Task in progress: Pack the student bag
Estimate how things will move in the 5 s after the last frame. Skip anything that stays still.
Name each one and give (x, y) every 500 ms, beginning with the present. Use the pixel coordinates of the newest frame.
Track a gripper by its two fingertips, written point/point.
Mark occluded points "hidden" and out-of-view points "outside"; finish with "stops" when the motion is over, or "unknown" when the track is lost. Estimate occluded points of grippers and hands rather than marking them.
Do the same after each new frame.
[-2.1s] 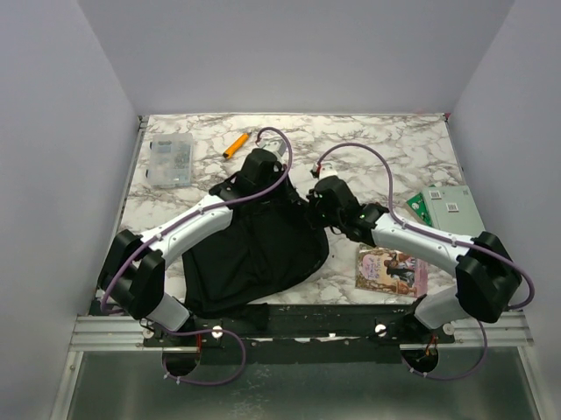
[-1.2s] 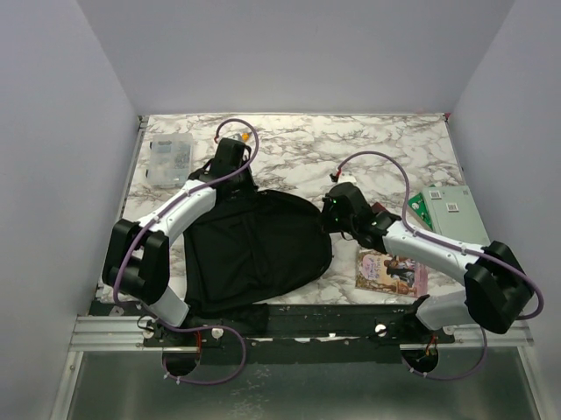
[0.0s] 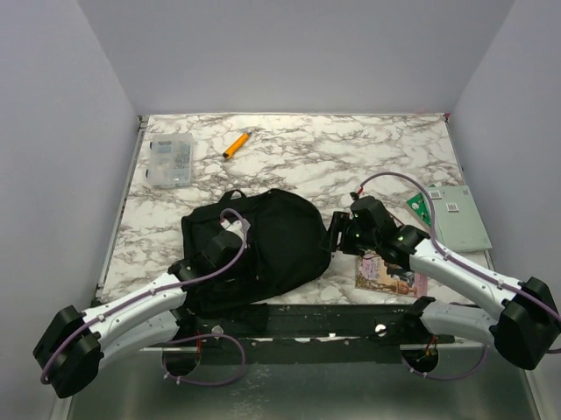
black backpack: (252, 246) (242, 239) stops
robot's left gripper: (261, 274)/(274, 272) (245, 256)/(259, 251) (259, 250)/(274, 251) (283, 251)/(300, 256) (289, 254)/(303, 262) (283, 248)/(283, 248) (271, 246)/(271, 246) (270, 249)/(270, 249) (266, 257)/(274, 257) (242, 251)/(253, 254) (221, 244)/(235, 247)
robot's right gripper: (320, 244)/(337, 247) (318, 248)/(335, 251) (299, 229)/(313, 231) (314, 230)/(314, 230) (312, 229)/(315, 229) (303, 233)/(314, 233) (300, 217)/(310, 227) (275, 209)/(287, 219) (251, 215)/(262, 219) (224, 240)/(235, 244) (219, 243)/(233, 245)

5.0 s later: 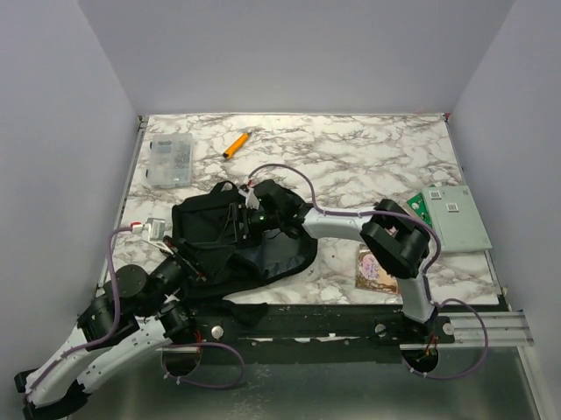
robot's left gripper: (220, 244)/(234, 247) (228, 242)/(248, 244) (274, 241)/(295, 252) (280, 248)/(296, 264) (266, 259)/(281, 277) (266, 255)/(280, 273) (264, 255)/(278, 273) (262, 257)/(276, 275) (263, 258)/(277, 275) stops
robot's right gripper: (217, 245)/(231, 247) (292, 190)/(311, 193) (401, 202)/(420, 225) (471, 228)/(473, 260) (469, 240)/(463, 265) (469, 236)/(461, 252) (459, 242)/(458, 244) (487, 232)/(486, 233) (467, 232)/(467, 235) (466, 233)/(467, 238) (465, 231)/(468, 249)

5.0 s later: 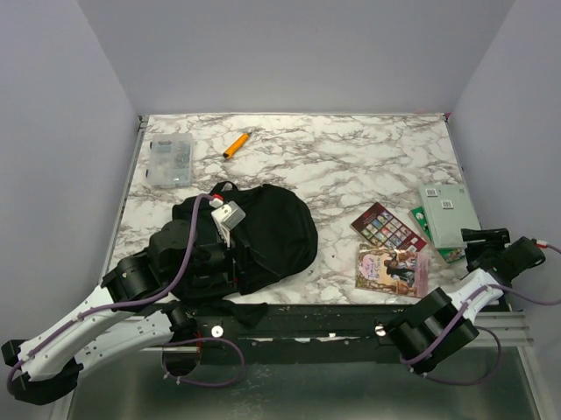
pale grey-green wrapped book: (451, 215) (451, 215) (446, 208) (441, 202) (440, 203) (440, 203) (437, 200) (424, 189) (407, 181) (362, 171) (294, 204)
robot's left gripper: (266, 261)/(280, 277) (271, 261)/(287, 277) (285, 253)/(301, 267) (285, 247)/(302, 261) (284, 256)/(299, 271) (288, 257)/(303, 271) (290, 257)/(305, 270) (290, 256)/(305, 269) (281, 246)/(296, 258) (260, 229)/(276, 232) (254, 225)/(263, 216)
robot's right gripper: (465, 231)/(468, 249) (461, 233)/(462, 251) (433, 223)/(438, 234) (427, 195)/(439, 211) (456, 197)/(470, 220) (453, 197)/(464, 218) (449, 193)/(456, 209) (442, 187)/(444, 191) (424, 176)/(426, 179) (382, 163)/(383, 166) (311, 188)/(311, 190)

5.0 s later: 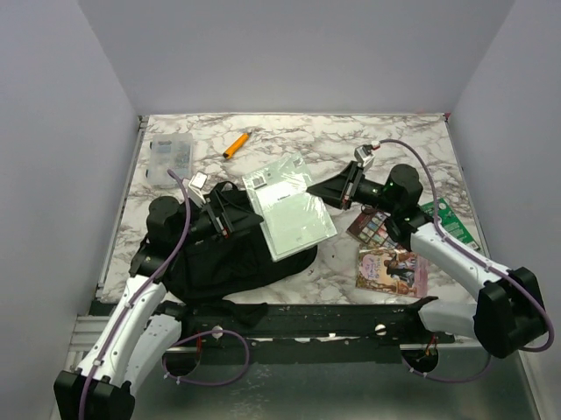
pale grey-green wrapped book: (289, 207) (270, 223) (262, 224) (256, 214) (249, 201) (246, 195) (248, 195) (249, 194) (264, 188) (301, 171) (341, 171)
robot's left gripper: (254, 225)/(262, 217) (254, 228)/(255, 225) (251, 227)/(251, 226) (244, 212)/(244, 211) (234, 198)/(234, 196) (231, 191)/(230, 189) (230, 190)/(229, 188) (230, 191)/(229, 188) (243, 208)/(242, 201) (259, 234)/(264, 226) (273, 245)/(282, 239)
robot's right gripper: (309, 188)/(309, 190) (285, 205)/(285, 207) (282, 203)/(281, 211) (274, 225)/(271, 236) (280, 221)/(276, 234) (249, 235)/(245, 244) (256, 224)/(254, 230) (254, 220)/(254, 224) (280, 225)/(281, 226) (310, 208)/(314, 209) (345, 177)/(350, 178)

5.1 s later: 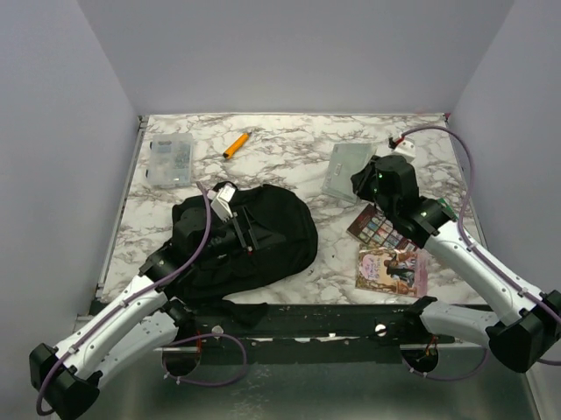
black backpack: (241, 240) (241, 240) (241, 240) (241, 240) (241, 240) (242, 239) (245, 242) (248, 246) stops
pale grey-green wrapped book: (349, 172) (371, 180) (384, 199) (387, 205) (380, 212) (370, 218) (351, 232) (330, 245) (308, 245) (284, 242) (260, 241)
robot's left gripper: (274, 242)/(285, 237) (290, 236)/(309, 234) (307, 226)/(331, 226) (300, 223)/(322, 226) (291, 217)/(306, 219) (301, 218)/(301, 218) (285, 209)/(285, 209) (266, 210)/(266, 210) (260, 207)/(260, 207) (262, 201)/(262, 201) (272, 204)/(272, 204)
robot's right gripper: (356, 176)/(361, 178) (379, 183)/(384, 184) (390, 203)/(395, 205) (396, 211)/(402, 212) (388, 218)/(393, 219) (383, 220)/(388, 221) (368, 237)/(372, 237) (348, 245)/(352, 246) (333, 240)/(336, 242) (296, 234)/(298, 237) (280, 237)/(283, 239)

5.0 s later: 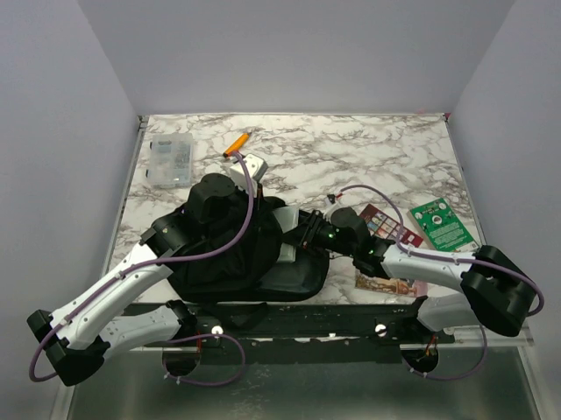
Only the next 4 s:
pale grey-green wrapped book: (259, 241) (252, 243) hidden hidden (257, 245) hidden (252, 246) stops
robot's left gripper: (272, 204)/(272, 204) (292, 203)/(292, 203) (297, 207)/(297, 207) (291, 206)/(291, 206) (288, 206)/(288, 206) (286, 203)/(286, 203) (283, 201)/(283, 201) (281, 201)/(281, 201) (279, 203)/(279, 203)
robot's right gripper: (280, 237)/(283, 240) (277, 248)/(279, 250) (272, 246)/(274, 248) (267, 241)/(275, 250) (277, 250)/(279, 251) (265, 244)/(278, 251) (260, 254)/(277, 259) (261, 249)/(280, 251) (271, 256)/(292, 259)

